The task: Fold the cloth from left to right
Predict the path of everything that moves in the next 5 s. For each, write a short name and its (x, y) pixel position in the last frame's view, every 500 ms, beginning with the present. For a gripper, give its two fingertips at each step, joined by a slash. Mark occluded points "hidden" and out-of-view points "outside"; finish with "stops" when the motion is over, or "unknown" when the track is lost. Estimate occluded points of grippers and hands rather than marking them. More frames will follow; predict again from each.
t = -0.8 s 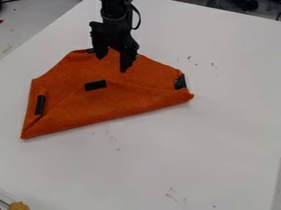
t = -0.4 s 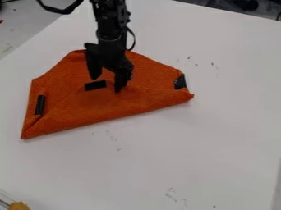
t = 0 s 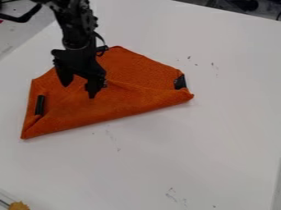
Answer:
orange cloth: (98, 89) (98, 89) (98, 89) (98, 89) (98, 89) (102, 87) (111, 83) (119, 79) stops
black gripper: (65, 87)/(91, 98) (50, 93)/(73, 103) (35, 100)/(55, 107) (31, 104)/(45, 109) (35, 108)/(39, 110) (43, 91)/(47, 92) (65, 70)/(69, 71) (86, 62)/(90, 62) (98, 55)/(106, 58) (109, 46)/(127, 54) (121, 43)/(144, 55)

